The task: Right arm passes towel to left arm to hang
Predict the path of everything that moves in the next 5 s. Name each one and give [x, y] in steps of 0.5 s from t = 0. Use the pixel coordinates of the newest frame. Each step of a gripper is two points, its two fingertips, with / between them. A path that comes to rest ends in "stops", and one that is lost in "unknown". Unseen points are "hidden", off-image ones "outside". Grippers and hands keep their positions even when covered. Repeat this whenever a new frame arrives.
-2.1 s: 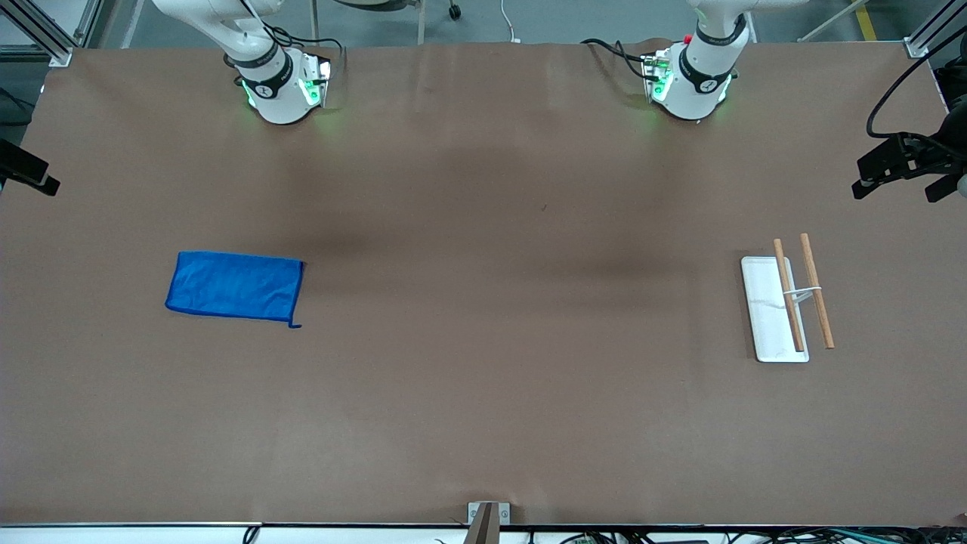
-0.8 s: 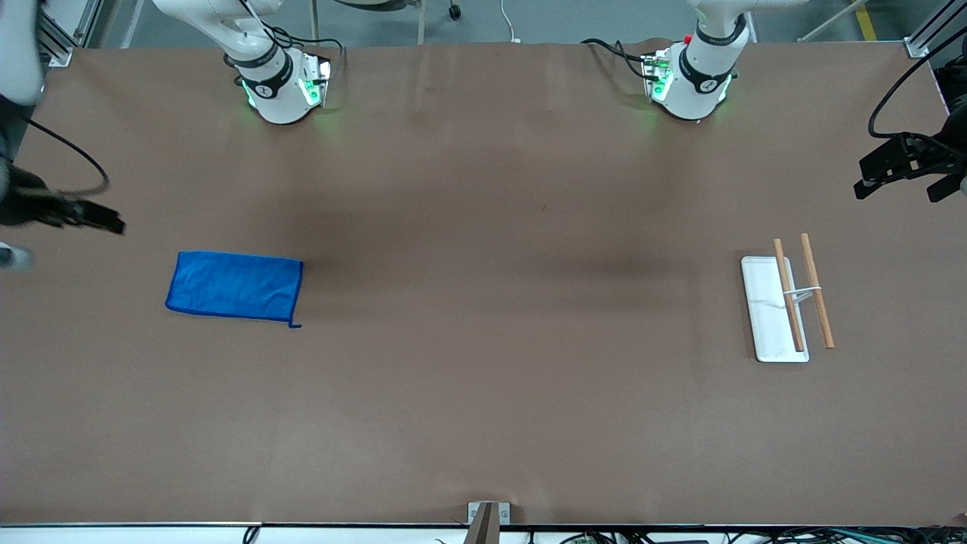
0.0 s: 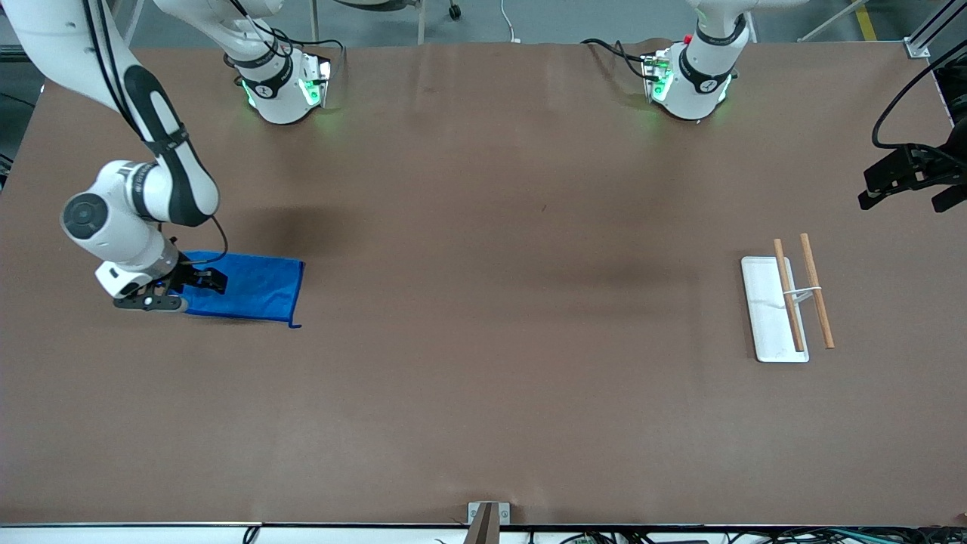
blue towel: [236, 286] [235, 286] [233, 287] [231, 285] [192, 275] [267, 271] [364, 245] [461, 219] [517, 200] [539, 188] [558, 182]
robot's left gripper: [864, 204]/[933, 206] [867, 203]/[936, 205] [866, 203]/[935, 206] [867, 203]/[936, 205] [868, 202]/[937, 205] [863, 194]/[932, 199] [781, 158]/[829, 185] [710, 153]/[729, 188] [671, 187]/[670, 215] [639, 194]/[631, 223] [605, 183]/[597, 215]
robot's right gripper: [177, 289]/[216, 290] [192, 291]/[224, 292] [207, 293]/[214, 294] [206, 285]/[207, 285] [172, 273]/[173, 273] [245, 268]/[246, 268] [352, 250]/[353, 250] [457, 224]/[457, 223] [513, 185]/[513, 185] [545, 166]/[545, 166] [568, 182]/[568, 182]

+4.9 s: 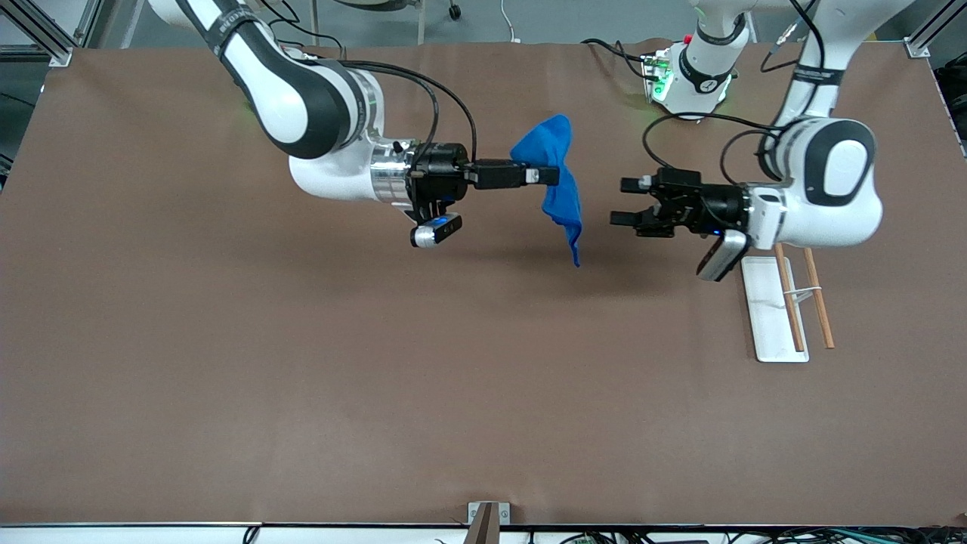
blue towel: [554, 178] [568, 191] [567, 193] [575, 190] [579, 192] [589, 212] [663, 252] [737, 291] [822, 290] [829, 288] [815, 288]
robot's left gripper: [619, 185]/[609, 216] [579, 191]/[572, 224] [573, 196]/[566, 225] [569, 212]/[569, 214] [574, 212]/[574, 213] [587, 216]/[587, 218] [651, 232]/[651, 233] [779, 255]/[780, 256] [869, 264]/[870, 265] [895, 258]/[896, 259] [865, 265]/[868, 268]
robot's right gripper: [562, 176]/[562, 176] [578, 188]/[578, 188] [578, 189]/[578, 190] [586, 180]/[586, 180] [585, 181]/[585, 181] [569, 205]/[569, 209] [506, 224]/[514, 223] [412, 277]/[434, 272] [293, 318]/[327, 313] [163, 312]/[207, 307] [62, 243]/[118, 245]

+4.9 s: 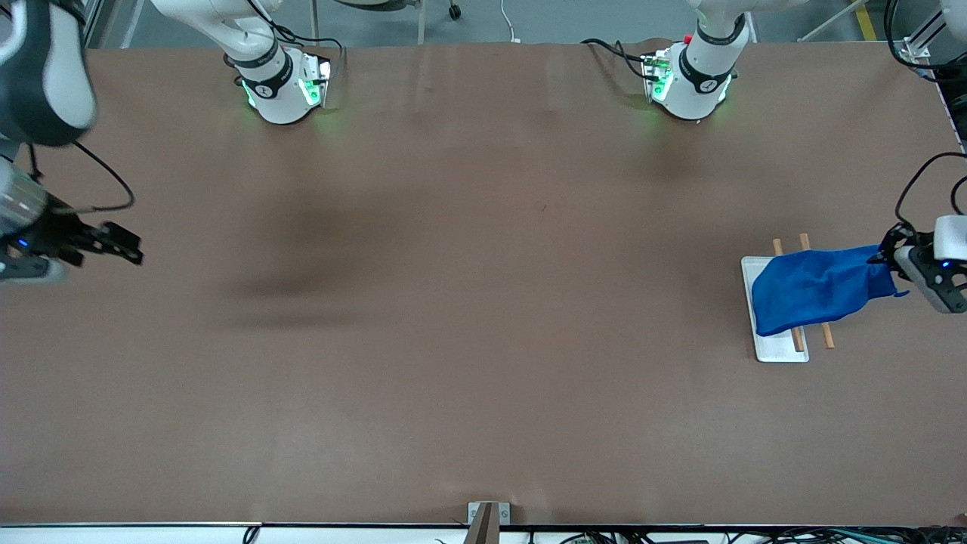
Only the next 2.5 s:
blue towel: [817, 287] [806, 290] [796, 292] stops
robot's left gripper: [872, 262]/[874, 264] [861, 274]/[881, 290] [886, 265]/[941, 280] [863, 210]/[922, 216] [888, 178]/[952, 177] [897, 180]/[965, 181]
robot's right gripper: [80, 262]/[135, 261] outside/[58, 204] outside/[51, 191] outside/[38, 190] outside/[46, 188] outside/[46, 189]

